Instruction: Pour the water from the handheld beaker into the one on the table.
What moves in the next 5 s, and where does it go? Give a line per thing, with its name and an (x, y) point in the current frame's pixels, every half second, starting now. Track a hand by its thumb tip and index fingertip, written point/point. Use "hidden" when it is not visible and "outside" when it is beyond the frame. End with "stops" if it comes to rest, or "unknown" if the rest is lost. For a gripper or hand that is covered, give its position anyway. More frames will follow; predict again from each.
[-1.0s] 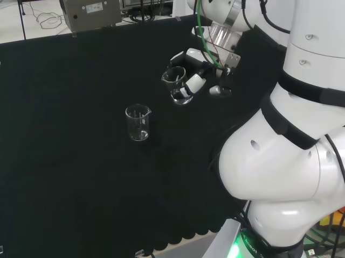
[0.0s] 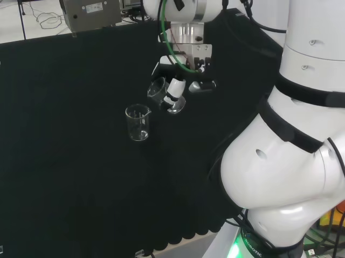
clear glass beaker: (167, 96) (164, 100) (163, 105) (162, 102) (160, 100) (159, 99) (157, 99) (156, 99) (154, 99) stops
white robot hand: (164, 107)/(157, 85) (162, 110)/(155, 89) (160, 114)/(153, 94) (159, 112)/(152, 92) (157, 110)/(150, 91) (156, 110)/(148, 90) (154, 110)/(147, 90) (153, 110)/(146, 91) (150, 111)/(144, 91) stops

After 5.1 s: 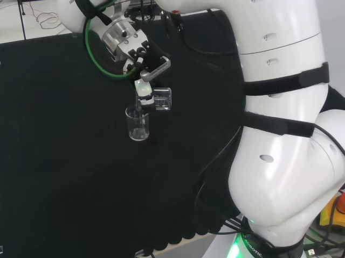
clear glass beaker: (153, 99) (152, 99) (151, 99) (151, 99) (151, 98) (150, 98) (150, 98) (149, 98) (150, 97) (150, 97) (147, 96)

